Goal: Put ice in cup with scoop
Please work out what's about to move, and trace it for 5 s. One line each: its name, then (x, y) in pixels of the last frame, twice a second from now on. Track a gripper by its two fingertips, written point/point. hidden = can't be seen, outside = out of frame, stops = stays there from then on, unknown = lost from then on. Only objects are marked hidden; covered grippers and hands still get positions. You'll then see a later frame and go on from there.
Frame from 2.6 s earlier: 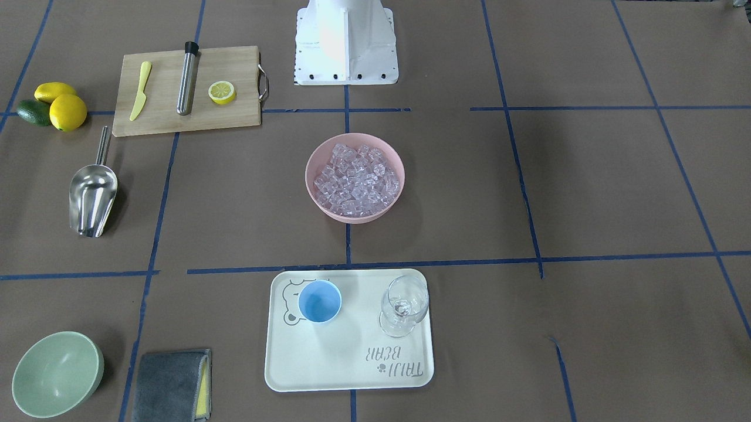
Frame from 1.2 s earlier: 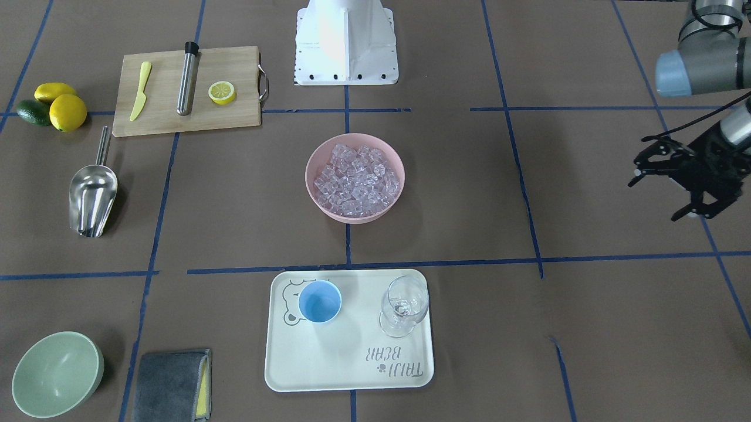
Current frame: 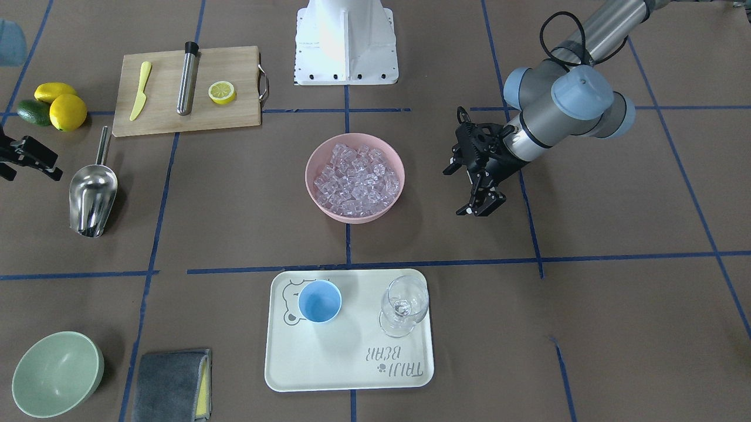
metal ice scoop: (94, 192) (94, 192) (94, 192) (94, 192) (94, 192) (93, 192) (86, 191) (75, 189) (65, 188) (101, 189) (137, 191)
robot's left gripper: (460, 212)/(447, 175) (445, 207)/(436, 171) stops
robot's right gripper: (55, 178)/(13, 179) (95, 159)/(55, 158) (116, 153)/(76, 152) (123, 153)/(83, 152) (124, 152)/(93, 152) (115, 153)/(106, 153) (103, 151)/(93, 153) (61, 164)/(48, 170) (60, 172)/(47, 178) (76, 171)/(64, 178) (96, 176)/(85, 183)

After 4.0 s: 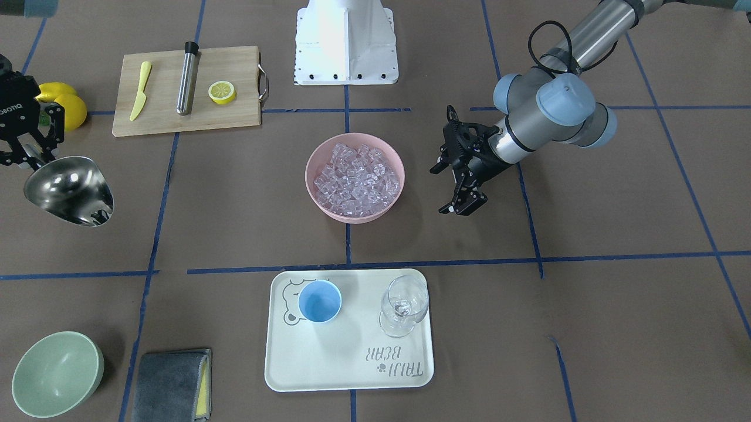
metal ice scoop: (65, 188) (100, 189) (136, 191) (170, 187) (200, 178) (231, 168) (255, 157) (269, 148) (280, 145) (285, 147) (290, 149)
robot's left gripper: (442, 210)/(433, 174) (442, 211)/(434, 174) (445, 213)/(437, 177) (445, 213)/(436, 177) (436, 207)/(429, 171) (427, 202)/(420, 166) (425, 202)/(419, 166) (422, 202)/(416, 166) (418, 200)/(412, 164) stops
robot's right gripper: (59, 172)/(46, 178) (76, 171)/(64, 178) (95, 176)/(85, 183) (135, 161)/(126, 168) (162, 142)/(156, 149) (187, 144)/(182, 152) (203, 135)/(198, 143) (221, 124)/(218, 133) (229, 123)/(226, 132) (235, 126)/(233, 135) (245, 130)/(244, 139)

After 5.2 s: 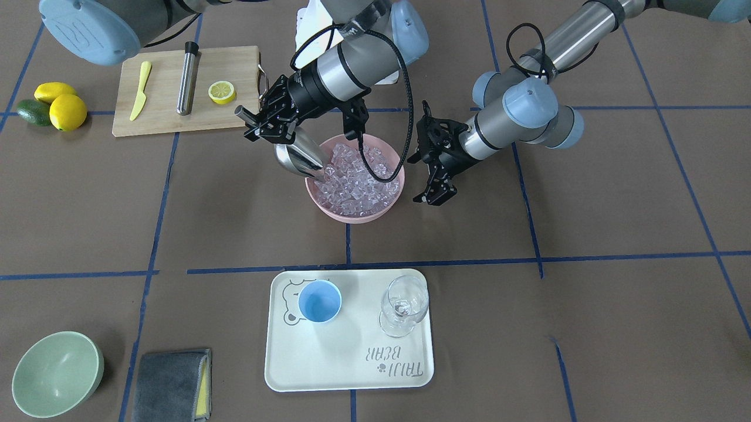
metal ice scoop: (292, 150) (296, 149) (297, 151) (297, 152) (299, 155) (304, 158) (308, 162) (314, 165) (317, 167) (321, 168) (325, 169)
robot's right gripper: (249, 128)/(248, 137) (251, 128)/(251, 137) (256, 132)/(256, 141) (251, 135)/(251, 144) (252, 137)/(252, 146) (258, 147)/(257, 155) (262, 154)/(261, 162) (263, 157)/(263, 165) (268, 163)/(268, 171) (274, 166)/(273, 174) (278, 167)/(278, 175)

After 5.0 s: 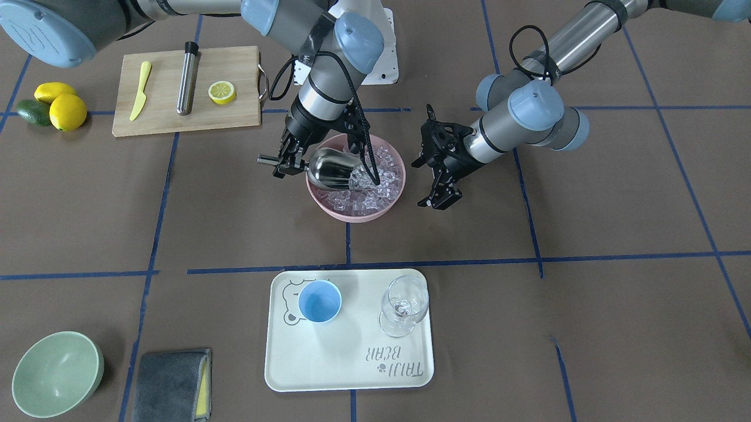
metal ice scoop: (325, 169) (328, 167) (330, 166) (333, 164) (331, 164) (295, 180) (259, 196) (243, 227) (243, 244) (247, 258) (250, 273)
portion of clear ice cubes: (358, 177) (360, 171) (361, 165) (350, 166) (332, 171) (297, 188) (262, 205) (245, 237) (244, 253) (245, 265) (246, 278)
robot's left gripper: (420, 203)/(414, 168) (421, 204)/(415, 168) (421, 204)/(415, 168) (423, 205)/(417, 170) (423, 206)/(417, 170) (431, 210)/(423, 174) (475, 228)/(460, 191) (537, 242)/(511, 203) (593, 240)/(557, 203) (613, 235)/(574, 198) (614, 233)/(574, 196)
robot's right gripper: (278, 167)/(278, 175) (282, 167)/(281, 175) (285, 173)/(284, 181) (285, 176)/(284, 183) (282, 175)/(281, 183) (267, 175)/(264, 184) (219, 192)/(212, 201) (203, 226)/(193, 234) (197, 249)/(187, 258) (197, 243)/(188, 252) (195, 231)/(186, 241)

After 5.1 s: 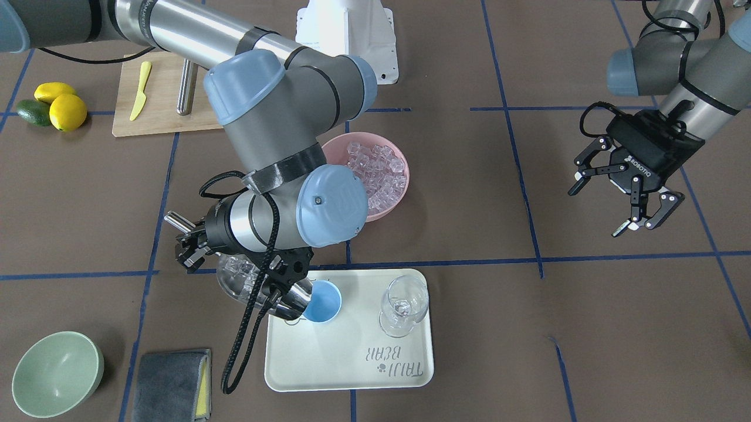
metal ice scoop: (251, 275) (248, 264) (246, 260) (243, 257) (241, 255) (186, 276) (135, 261) (88, 235) (41, 209) (45, 198) (68, 193)
portion of clear ice cubes: (246, 280) (252, 272) (272, 280) (294, 291) (316, 302) stops
robot's left gripper: (614, 233)/(574, 195) (610, 230)/(570, 192) (610, 228)/(570, 190) (610, 228)/(571, 190) (609, 228)/(569, 190) (616, 233)/(575, 195) (635, 233)/(592, 198) (710, 223)/(658, 198) outside/(704, 187) stops
robot's right gripper: (194, 231)/(185, 240) (189, 218)/(181, 228) (188, 214)/(180, 223) (184, 213)/(176, 224) (179, 212)/(172, 223) (141, 216)/(129, 225) (79, 211)/(66, 218) (54, 177)/(41, 181) (54, 170)/(43, 171) (78, 157)/(67, 157) (99, 148)/(89, 149)

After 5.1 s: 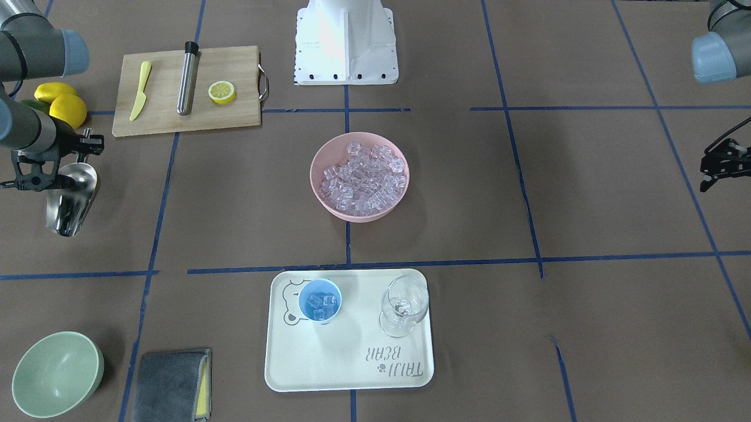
metal ice scoop: (73, 192) (77, 197) (82, 202) stops
robot's left gripper: outside/(704, 187) outside/(704, 188) outside/(704, 188) outside/(719, 181) outside outside outside outside stops
robot's right gripper: (100, 149)/(90, 150) (102, 155)/(84, 155) (79, 172)/(34, 169) outside outside outside outside outside outside outside outside

